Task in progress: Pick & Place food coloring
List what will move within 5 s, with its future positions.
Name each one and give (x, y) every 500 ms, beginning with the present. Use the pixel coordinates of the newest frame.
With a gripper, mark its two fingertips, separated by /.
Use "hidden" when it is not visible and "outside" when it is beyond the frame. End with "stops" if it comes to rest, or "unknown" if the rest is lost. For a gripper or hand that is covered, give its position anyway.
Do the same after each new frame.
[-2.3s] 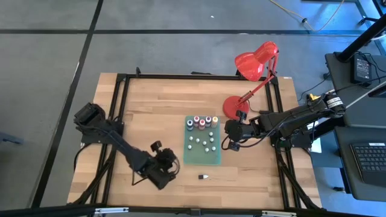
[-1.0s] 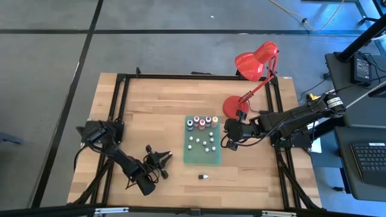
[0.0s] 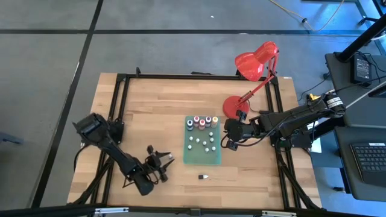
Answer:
robot's left gripper: (171, 153)/(174, 159) (173, 155)/(174, 163) (167, 149)/(170, 155) (170, 151)/(173, 157) (168, 153)/(171, 159) (168, 153)/(171, 160) (169, 153)/(171, 158) (169, 154)/(171, 157) (169, 153)/(169, 155) (190, 143)/(190, 145) (199, 146)/(199, 148)

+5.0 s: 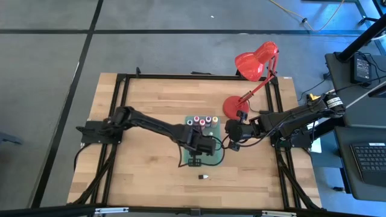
robot's left gripper: (199, 146)/(199, 148) (198, 148)/(198, 150) (198, 148)/(198, 151) (198, 148)/(198, 152) (193, 142)/(193, 146) (194, 148)/(193, 153) (182, 152)/(181, 157) stops
robot's right gripper: (226, 132)/(227, 128) (226, 132)/(227, 128) (227, 132)/(228, 128) (227, 132)/(228, 128) (227, 133)/(228, 129) (230, 149)/(231, 144) (225, 182)/(225, 177) (215, 185)/(215, 176) (208, 185)/(209, 173) (205, 182)/(206, 172) (205, 182)/(206, 174)

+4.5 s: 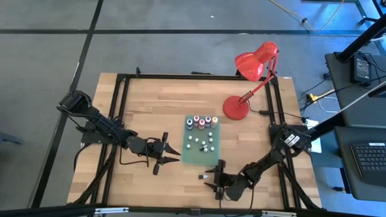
small dark food coloring bottle with white cap: (203, 177) (206, 174) (208, 172) (214, 162) hidden hidden hidden hidden hidden hidden (203, 139)
robot's left gripper: (181, 155)/(180, 160) (181, 155)/(180, 160) (181, 155)/(180, 160) (181, 155)/(180, 160) (180, 155)/(179, 160) (181, 153)/(180, 158) (181, 150)/(180, 155) (181, 150)/(180, 154) (181, 150)/(180, 154) (181, 150)/(180, 154) (180, 142)/(180, 146)
robot's right gripper: (205, 182)/(206, 172) (205, 182)/(206, 174) (207, 182)/(207, 180) (217, 165)/(217, 162) (219, 139)/(219, 137) (216, 133)/(216, 132) (211, 128)/(210, 127) (209, 132)/(207, 132) (207, 133)/(204, 133) (208, 130)/(205, 129) (227, 148)/(226, 145)

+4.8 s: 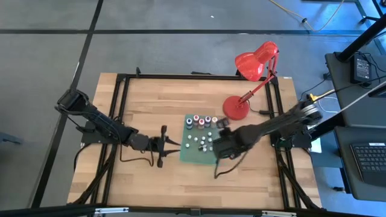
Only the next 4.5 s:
robot's left gripper: (181, 147)/(181, 151) (170, 128)/(169, 132) (158, 121)/(158, 124) (158, 118)/(158, 122) (154, 115)/(154, 119) stops
robot's right gripper: (221, 137)/(220, 134) (233, 157)/(231, 153) (239, 153)/(237, 150) (242, 146)/(240, 143) (246, 139)/(245, 136) (244, 136)/(244, 133) stops

